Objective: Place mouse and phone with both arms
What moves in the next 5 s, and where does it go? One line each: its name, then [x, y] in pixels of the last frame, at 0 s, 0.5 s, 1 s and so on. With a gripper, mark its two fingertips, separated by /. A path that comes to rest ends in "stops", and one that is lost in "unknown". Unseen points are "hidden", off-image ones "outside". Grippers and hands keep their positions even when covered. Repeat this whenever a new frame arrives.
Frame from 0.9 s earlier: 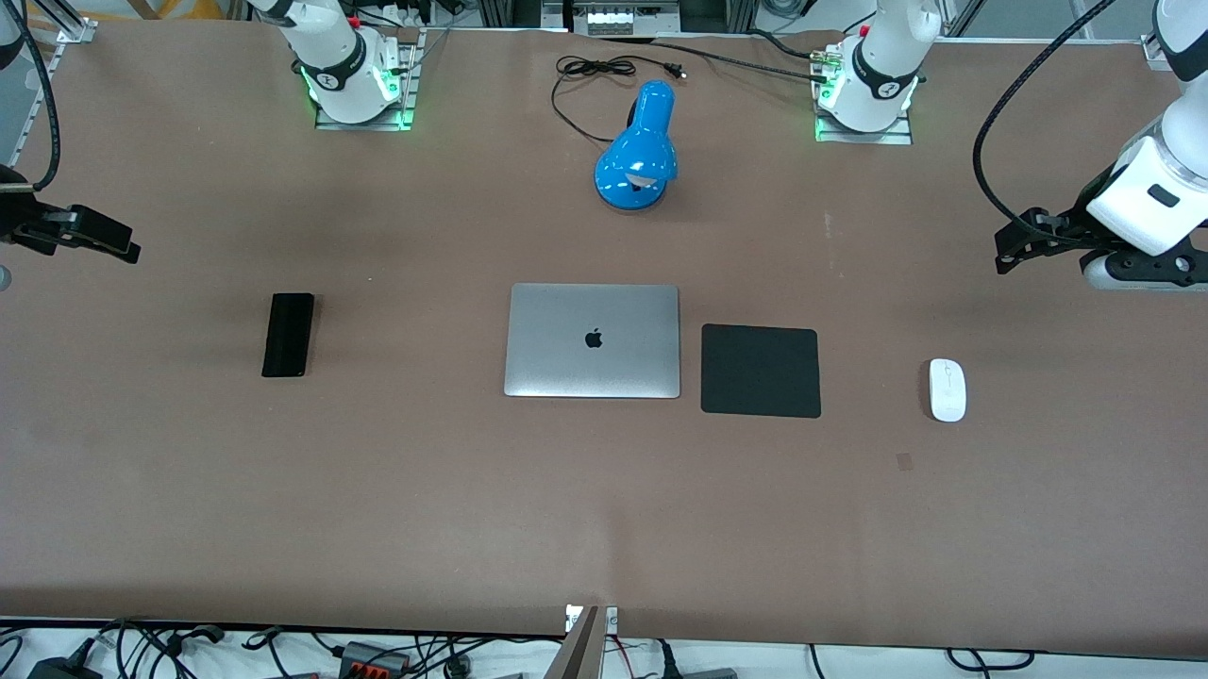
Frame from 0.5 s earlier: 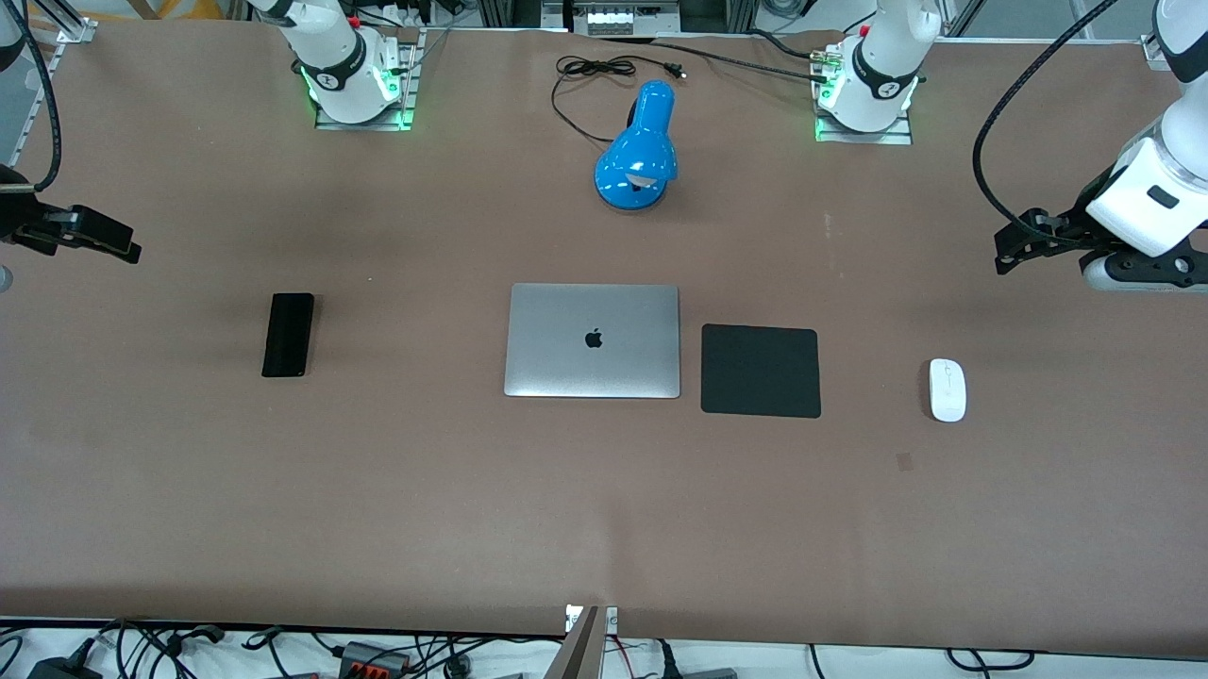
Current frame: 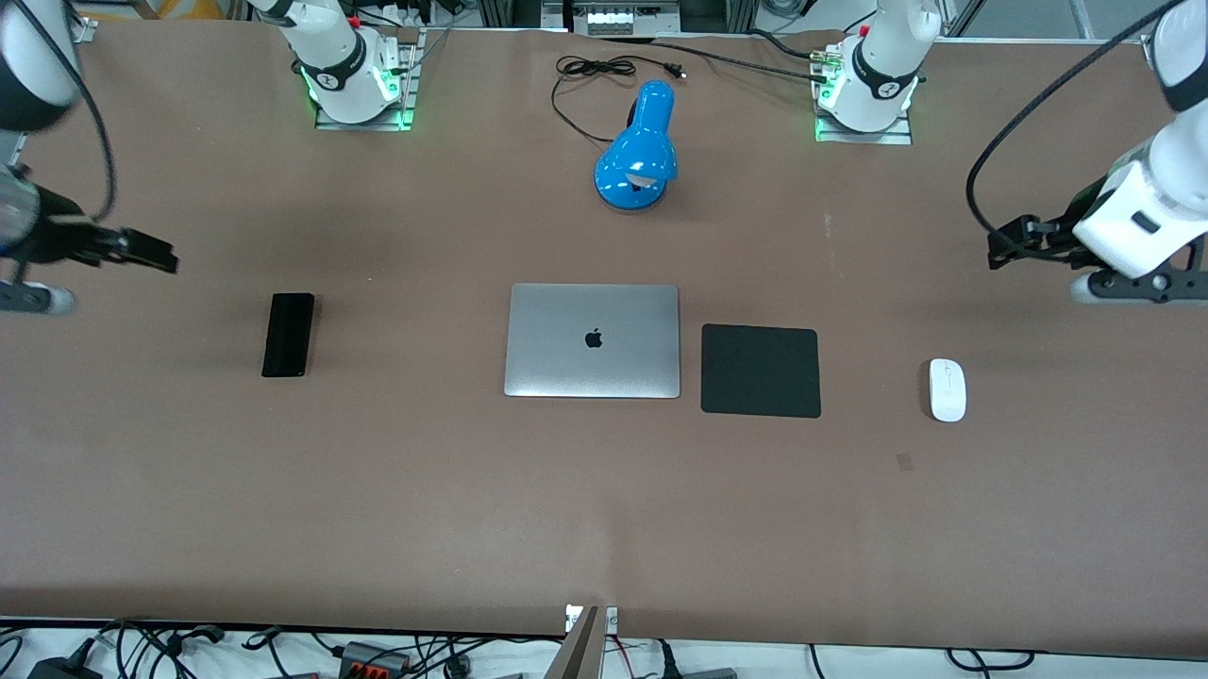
black phone: [289, 334] [289, 334] [289, 334] [289, 334] [289, 334] [283, 343] [311, 347] [371, 344] [431, 339] stops
white computer mouse: [948, 389] [948, 389] [948, 389] [948, 389] [949, 392] [959, 389] [880, 372] [812, 367] [762, 366] stops
robot's left gripper: [992, 263]/[1066, 263] [960, 349]/[1025, 352] [937, 400]/[991, 407] [919, 388]/[969, 395] [927, 392]/[960, 396] [947, 389]/[983, 395] [863, 372]/[899, 375] [771, 364]/[805, 362] [750, 369]/[781, 367] [753, 380]/[805, 377] [869, 356]/[937, 357]
robot's right gripper: [105, 261]/[173, 267] [216, 317]/[268, 321] [252, 330]/[300, 327] [263, 333]/[310, 330] [269, 333]/[309, 330] [268, 337]/[306, 334] [288, 344]/[328, 341] [378, 332]/[418, 329] [412, 338]/[449, 334] [419, 338]/[460, 335] [334, 350]/[386, 350]

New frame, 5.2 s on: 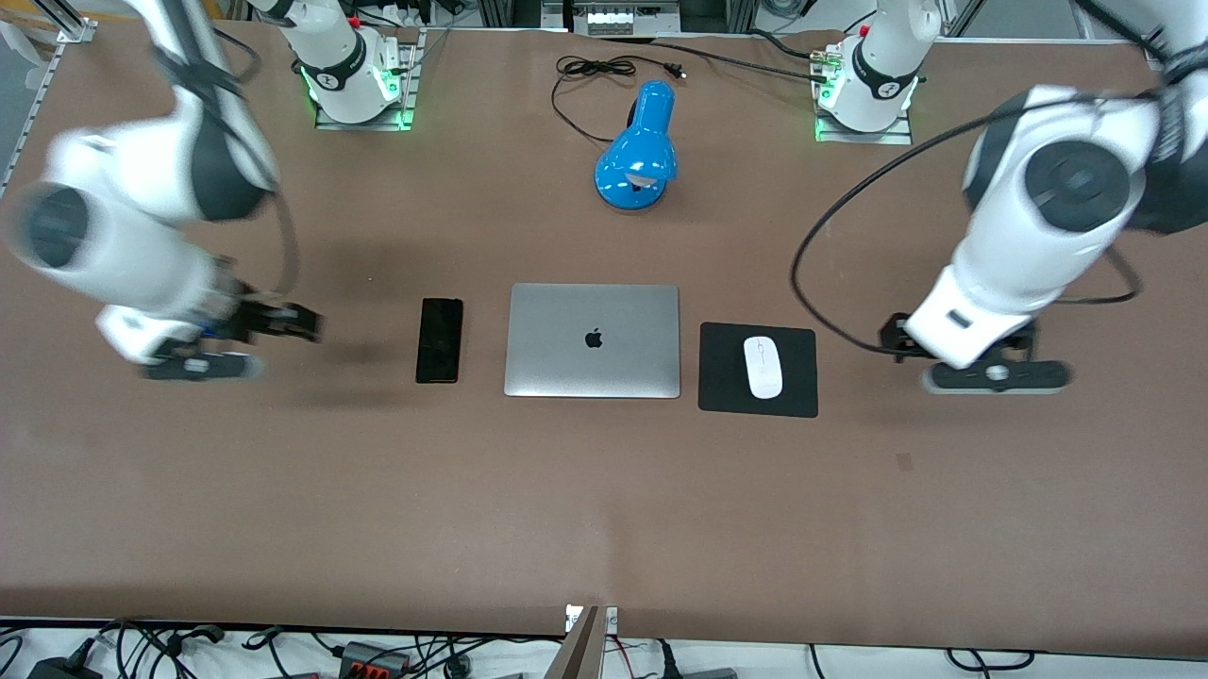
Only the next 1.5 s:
robot's left gripper: [903, 355]/[977, 353] [978, 301]/[1058, 303] [1012, 254]/[1089, 261] [1000, 241]/[1075, 247]
robot's right gripper: [246, 336]/[306, 334] [43, 275]/[116, 283] [50, 253]/[124, 260] [45, 258]/[121, 262]

